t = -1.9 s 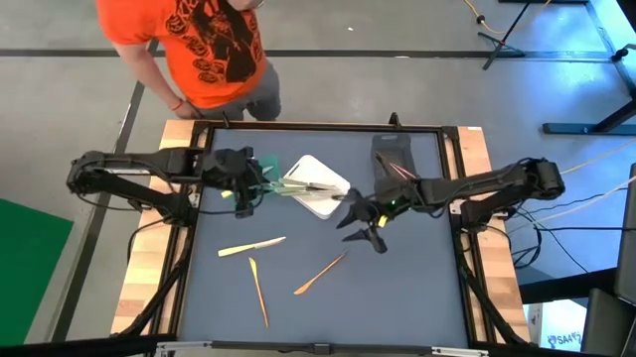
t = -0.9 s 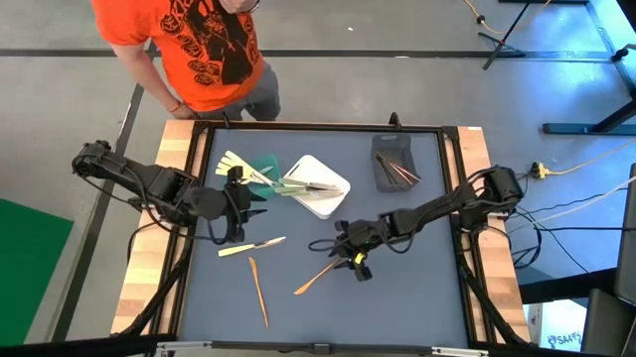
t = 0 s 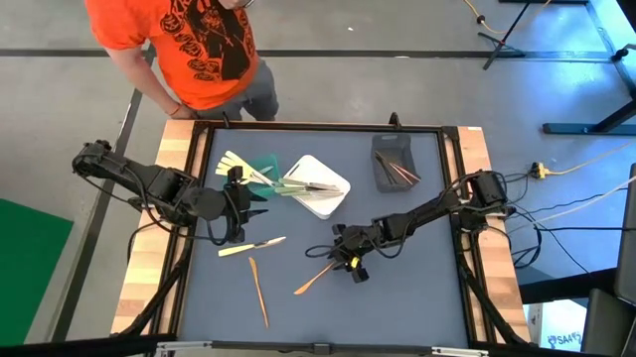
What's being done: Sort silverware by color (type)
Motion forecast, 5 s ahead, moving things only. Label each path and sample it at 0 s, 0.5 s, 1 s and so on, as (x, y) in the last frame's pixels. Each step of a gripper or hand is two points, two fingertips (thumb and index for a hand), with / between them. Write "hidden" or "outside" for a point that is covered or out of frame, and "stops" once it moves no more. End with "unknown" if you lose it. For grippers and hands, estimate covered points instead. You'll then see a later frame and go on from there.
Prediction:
copper butter knife: (321, 273) (321, 273) (321, 271) (320, 269) (320, 269) (320, 269) (318, 270) (321, 258) (337, 225) (361, 184) (399, 168)
hand on the left: (194, 113)/(195, 120) (193, 113)/(194, 120) (192, 113)/(193, 120) (191, 113)/(192, 120) (181, 106)/(183, 115) (109, 58)/(101, 63) (68, 59)/(81, 57) (105, 88)/(139, 79) (133, 75)/(159, 67) (205, 37)/(219, 42) (280, 5)/(293, 11)
robot's right gripper: (331, 270)/(327, 259) (332, 271)/(328, 261) (331, 268)/(329, 263) (331, 266)/(330, 265) (330, 266)/(330, 266) (330, 266)/(330, 266) (328, 268)/(328, 267) (327, 257)/(327, 257) (339, 231)/(339, 231) (368, 190)/(368, 189) (406, 173)/(406, 173)

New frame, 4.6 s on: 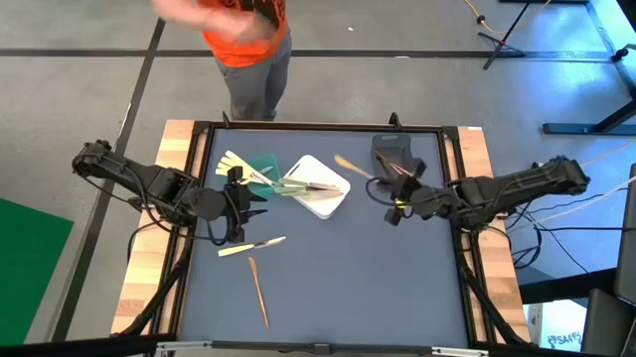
copper butter knife: (367, 176) (406, 166) (409, 167) (405, 170) (402, 170) (399, 170) stops
hand on the left: (260, 20)/(273, 31) (285, 1)/(298, 6) (237, 76)/(237, 86) (218, 70)/(222, 78) (179, 76)/(178, 90) (153, 88)/(147, 106) (144, 75)/(137, 89) (161, 37)/(172, 48) (205, 99)/(208, 111) (189, 104)/(189, 113) (181, 107)/(178, 116)
robot's left gripper: (267, 201)/(268, 210) (267, 201)/(268, 210) (267, 201)/(268, 210) (267, 201)/(268, 210) (267, 201)/(268, 210) (267, 201)/(268, 210) (267, 201)/(267, 210) (267, 201)/(267, 210) (267, 201)/(267, 210) (263, 203)/(264, 211) (250, 217)/(252, 224)
robot's right gripper: (376, 184)/(376, 183) (411, 172)/(412, 172) (416, 174)/(416, 173) (411, 173)/(412, 173) (404, 169)/(405, 169) (401, 170)/(402, 169) (400, 171)/(400, 171) (398, 173)/(402, 169) stops

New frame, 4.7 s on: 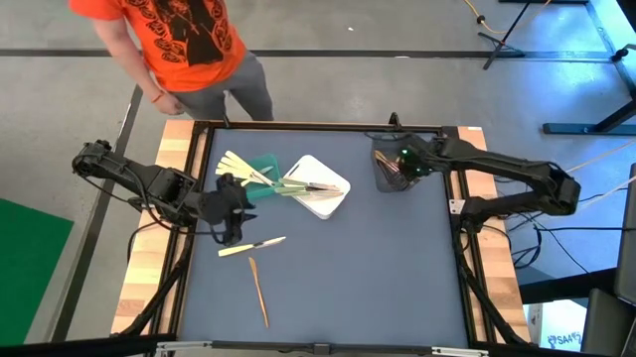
yellow-handled knife: (252, 246) (252, 246) (252, 246) (252, 246) (252, 246) (252, 247) (254, 246) (260, 236) (259, 197) (249, 173) (243, 173)
hand on the left: (183, 106)/(181, 114) (179, 108)/(177, 117) (158, 109)/(155, 118) (110, 110)/(107, 118) (75, 134)/(70, 144) outside outside outside outside outside outside
robot's left gripper: (256, 208)/(257, 215) (246, 223)/(248, 230) (231, 236)/(233, 242) (234, 247)/(235, 253) (233, 247)/(234, 254) (234, 248)/(235, 255) (234, 249)/(235, 254) (242, 240)/(242, 245) (245, 191)/(246, 196) (230, 164)/(230, 169) (220, 163)/(220, 168)
robot's right gripper: (402, 170)/(407, 166) (390, 175)/(394, 170) (377, 196)/(379, 190) stops

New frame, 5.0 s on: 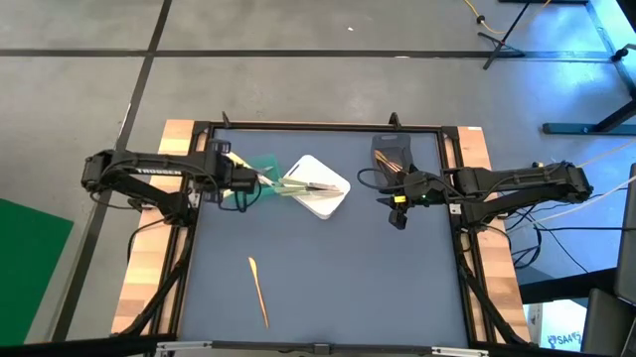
robot's left gripper: (220, 163)/(220, 168) (226, 171)/(225, 175) (232, 176)/(231, 181) (232, 175)/(231, 182) (239, 168)/(238, 176) (254, 196)/(259, 202) (242, 239)/(250, 242) (251, 285)/(259, 286) (259, 304)/(267, 305) stops

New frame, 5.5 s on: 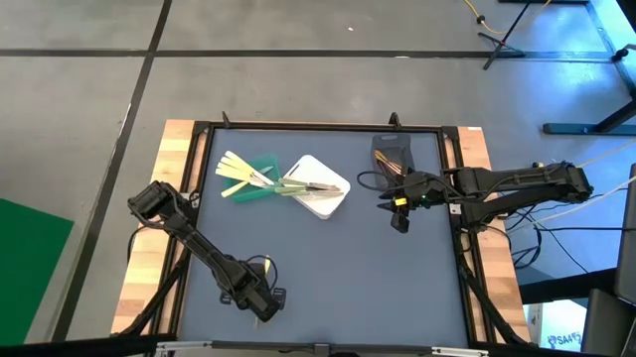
copper butter knife: (261, 292) (261, 292) (265, 289) (290, 281) (316, 257) (329, 238) (340, 220) (351, 202) stops
robot's left gripper: (260, 304)/(264, 305) (262, 302)/(263, 302) (264, 302)/(265, 302) (289, 295)/(290, 295) (316, 270)/(317, 270) (344, 231)/(345, 231) (353, 204)/(353, 204) stops
robot's right gripper: (378, 206)/(379, 199) (378, 206)/(379, 199) (378, 205)/(379, 199) (378, 206)/(379, 199) (372, 203)/(374, 196) (366, 200)/(368, 194) (357, 199)/(359, 192) (347, 199)/(350, 193) stops

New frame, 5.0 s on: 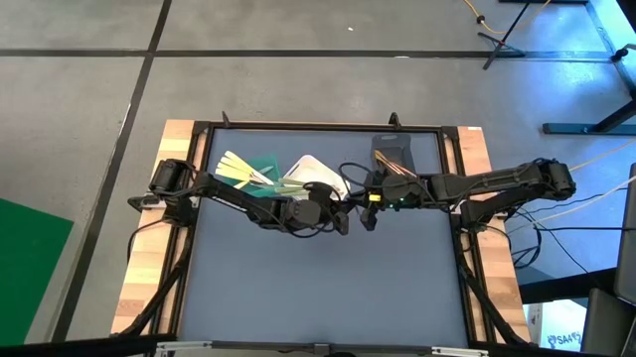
copper butter knife: (355, 203) (374, 188) (394, 172) (402, 169) (403, 176) (402, 176) (399, 173) (400, 173) (400, 167) stops
robot's left gripper: (352, 203)/(354, 204) (352, 203)/(354, 205) (350, 205)/(353, 207) (350, 205)/(353, 207) (350, 205)/(353, 207) (350, 205)/(353, 207) (350, 205)/(353, 207) (350, 205)/(353, 207) (350, 201)/(352, 204) (319, 166)/(320, 168) (265, 154)/(266, 155)
robot's right gripper: (348, 197)/(348, 197) (353, 197)/(353, 197) (385, 176)/(385, 176) (402, 170)/(402, 170) (404, 178)/(404, 178) (403, 180)/(404, 179) (403, 180)/(404, 179) (403, 179)/(404, 179) (401, 164)/(401, 164) (407, 137)/(407, 137) (432, 142)/(432, 142)

